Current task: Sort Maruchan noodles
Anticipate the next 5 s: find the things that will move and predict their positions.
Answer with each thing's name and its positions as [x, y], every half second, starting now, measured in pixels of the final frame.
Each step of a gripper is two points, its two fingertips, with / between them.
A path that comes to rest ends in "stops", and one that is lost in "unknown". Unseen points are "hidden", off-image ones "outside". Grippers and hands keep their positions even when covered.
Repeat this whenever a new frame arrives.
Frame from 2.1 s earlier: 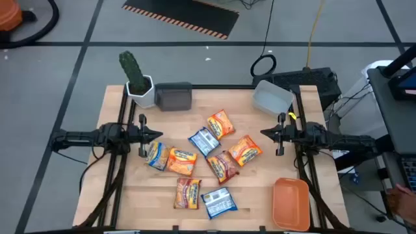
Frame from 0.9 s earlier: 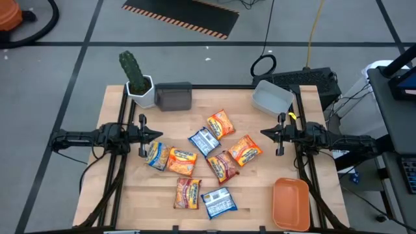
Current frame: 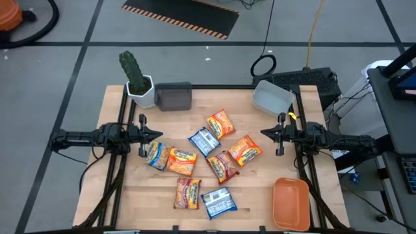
robot's left gripper: [163, 135]/[163, 135] [163, 135]/[163, 135] [163, 134]/[163, 135] [163, 134]/[163, 135] [163, 135]/[163, 135] [163, 134]/[163, 135] [163, 134]/[163, 135] [163, 134]/[163, 135] [163, 134]/[163, 134] [161, 128]/[161, 128] [158, 115]/[158, 115]

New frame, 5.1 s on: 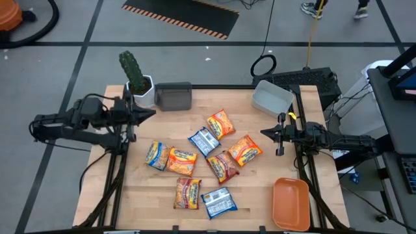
robot's left gripper: [157, 112]/[157, 112] [155, 101]/[155, 101] [159, 97]/[159, 97] [166, 97]/[166, 98] [168, 95]/[168, 95] [169, 96]/[169, 97] [173, 99]/[173, 99] [175, 101]/[175, 101] [176, 97]/[177, 97] [186, 102]/[186, 103] [186, 116]/[186, 117]
robot's right gripper: [261, 132]/[261, 132] [261, 132]/[261, 132] [261, 132]/[261, 132] [261, 130]/[261, 130] [259, 128]/[259, 128] [251, 117]/[251, 117] [246, 104]/[246, 104] [237, 106]/[237, 106] [240, 124]/[240, 124] [249, 129]/[249, 129] [256, 141]/[256, 141]

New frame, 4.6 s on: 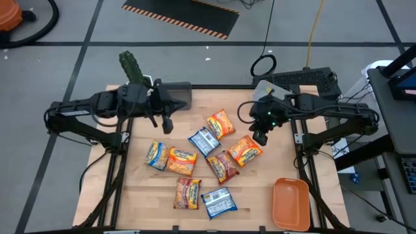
blue and yellow noodle packet: [157, 155] [157, 155] [157, 155] [158, 155] [159, 155] [160, 154] [162, 153] [170, 149] [178, 144] [188, 134] [197, 123]
orange noodle packet: [181, 161] [181, 161] [181, 161] [181, 161] [182, 161] [182, 161] [183, 161] [189, 161] stops
robot's left gripper: [188, 104]/[188, 104] [180, 123]/[180, 123] [155, 153]/[155, 153] [143, 160]/[148, 164] [140, 161]/[147, 167] [144, 159]/[149, 165] [151, 161]/[152, 162] [154, 152]/[154, 152] [166, 136]/[166, 136] [177, 122]/[177, 122] [186, 111]/[186, 111]
robot's right gripper: [250, 130]/[250, 130] [257, 142]/[257, 142] [257, 142]/[257, 142] [260, 141]/[260, 141] [255, 140]/[255, 140] [252, 138]/[252, 138] [252, 131]/[252, 131] [246, 128]/[246, 128] [230, 122]/[230, 122] [224, 119]/[225, 118] [217, 127]/[220, 123]

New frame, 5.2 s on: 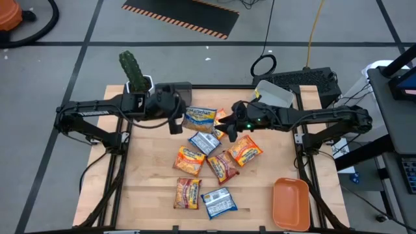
blue and yellow noodle packet: [200, 120] [205, 112] [212, 113] [214, 113] [214, 115] [220, 112] [234, 101] [244, 99] [248, 92] [247, 71] [258, 72]
robot's left gripper: [189, 108]/[189, 108] [195, 100]/[195, 100] [202, 102]/[202, 102] [204, 100]/[204, 101] [199, 100]/[203, 107] [189, 102]/[193, 109] [185, 107]/[190, 112] [188, 106]/[193, 110] [193, 108]/[199, 113] [191, 97]/[195, 103] [187, 91]/[190, 97]
robot's right gripper: [215, 126]/[219, 121] [213, 119]/[216, 112] [214, 115]/[215, 109] [215, 113]/[215, 110] [215, 114]/[215, 112] [222, 112]/[223, 110] [236, 102]/[236, 100] [245, 99]/[246, 97] [249, 92]/[249, 91] [247, 69]/[249, 69] [258, 69]/[260, 71]

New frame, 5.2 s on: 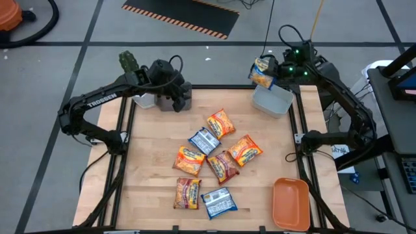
blue and yellow noodle packet: [263, 73] [267, 83] [268, 95] [270, 101] [269, 100] [270, 101] stops
robot's left gripper: [187, 92]/[190, 98] [184, 86]/[188, 92] [186, 79]/[190, 84] [188, 79]/[192, 83] [189, 81]/[193, 85] [190, 93]/[194, 98] [184, 114]/[187, 120] [182, 123]/[184, 130] [177, 138]/[181, 143] [171, 154]/[176, 158] [168, 163]/[176, 169]
robot's right gripper: [264, 72]/[267, 74] [267, 86]/[270, 88] [267, 92]/[270, 95] [269, 98]/[273, 101] [268, 94]/[274, 99] [271, 89]/[276, 95] [271, 86]/[273, 91] [262, 89]/[265, 93] [255, 88]/[258, 92] [248, 97]/[250, 99] [248, 103]/[249, 105]

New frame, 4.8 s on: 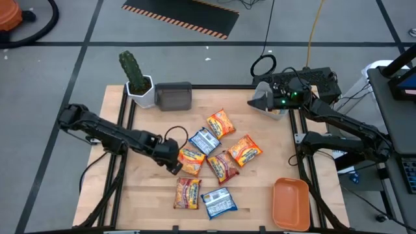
orange noodle packet: [189, 161] [189, 161] [189, 161] [189, 160] [190, 160] [192, 159] [193, 153] [195, 144] [199, 133] [200, 125] [197, 107]
robot's left gripper: [171, 163]/[176, 168] [169, 157]/[175, 169] [171, 158]/[175, 170] [173, 159]/[175, 172] [173, 161]/[174, 169] [176, 162]/[176, 163] [181, 154]/[181, 154] [186, 140]/[186, 141] [189, 131]/[189, 131] [189, 123]/[189, 123] [186, 107]/[186, 107]
robot's right gripper: [248, 102]/[249, 103] [248, 103]/[249, 105] [249, 94]/[248, 98] [249, 90]/[250, 95] [247, 92]/[248, 96] [243, 95]/[245, 99] [243, 99]/[245, 103] [241, 111]/[243, 113] [245, 114]/[245, 114] [244, 116]/[244, 116] [240, 114]/[240, 114]

